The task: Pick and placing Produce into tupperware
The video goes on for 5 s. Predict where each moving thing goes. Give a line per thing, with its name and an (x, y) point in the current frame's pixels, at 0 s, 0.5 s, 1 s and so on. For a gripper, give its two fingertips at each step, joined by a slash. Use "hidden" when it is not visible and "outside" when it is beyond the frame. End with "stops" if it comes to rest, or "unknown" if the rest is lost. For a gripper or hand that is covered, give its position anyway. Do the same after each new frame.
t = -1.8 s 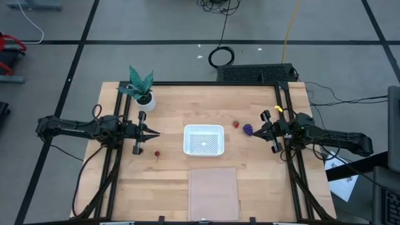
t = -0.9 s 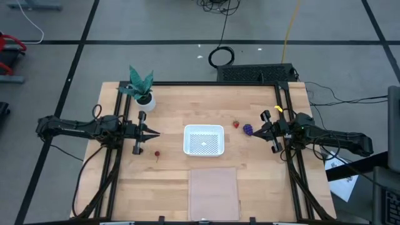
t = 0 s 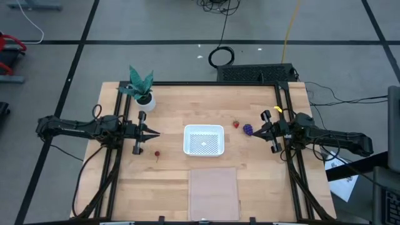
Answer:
robot's left gripper: (160, 134)/(160, 136) (160, 133)/(160, 135) (157, 129)/(156, 131) (160, 131)/(160, 133) (167, 130)/(167, 131) stops
robot's right gripper: (253, 134)/(253, 134) (253, 134)/(253, 134) (253, 134)/(253, 134) (253, 134)/(253, 134) (252, 134)/(252, 134) (250, 125)/(250, 125) (244, 121)/(244, 121) (246, 123)/(246, 123) (249, 121)/(249, 121) (250, 121)/(250, 121) (252, 119)/(252, 119)

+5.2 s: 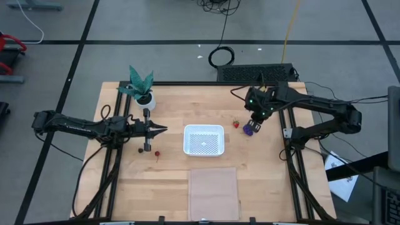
robot's right gripper: (253, 120)/(253, 120) (254, 123)/(254, 123) (252, 127)/(255, 122) (250, 129)/(255, 121) (247, 131)/(253, 124) (245, 130)/(252, 123) (245, 131)/(252, 124) (244, 133)/(251, 127) (241, 134)/(248, 128) (243, 133)/(247, 128) (244, 133)/(249, 128)

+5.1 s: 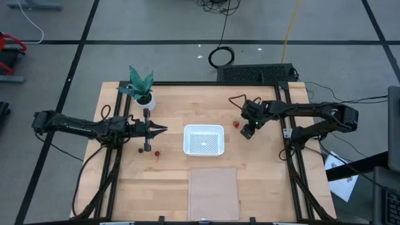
purple toy grapes: hidden hidden hidden (245, 124) (243, 117) (237, 116) (226, 114) (215, 119) (209, 129) (208, 131) hidden
robot's right gripper: (244, 132)/(248, 127) (239, 131)/(242, 125) (239, 132)/(242, 125) (241, 129)/(244, 122) (241, 122)/(244, 115) (236, 122)/(238, 116) (224, 120)/(226, 113) (214, 124)/(215, 117) (209, 133)/(206, 125) (205, 138)/(202, 130) (205, 145)/(202, 138)

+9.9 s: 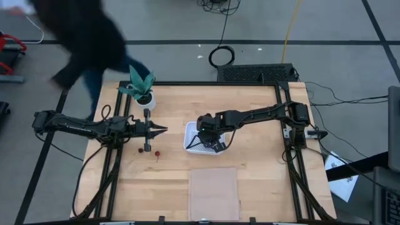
robot's right gripper: (206, 138)/(206, 137) (207, 136)/(207, 136) (206, 127)/(206, 127) (220, 112)/(220, 112) (227, 118)/(227, 118) (231, 123)/(231, 123) (243, 123)/(243, 123) (244, 124)/(244, 124) (249, 124)/(249, 124) (246, 129)/(246, 129) (245, 130)/(245, 130)

